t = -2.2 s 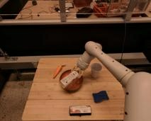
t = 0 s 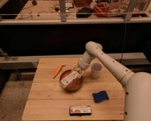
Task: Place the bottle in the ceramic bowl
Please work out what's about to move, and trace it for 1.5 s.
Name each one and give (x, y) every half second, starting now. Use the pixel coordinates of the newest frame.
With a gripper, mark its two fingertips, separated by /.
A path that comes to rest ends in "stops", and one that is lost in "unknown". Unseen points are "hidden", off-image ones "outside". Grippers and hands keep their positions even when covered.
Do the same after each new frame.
robot's right gripper: (76, 76)/(75, 75) (76, 76)/(75, 74) (77, 76)/(74, 74) (80, 79)/(71, 71)

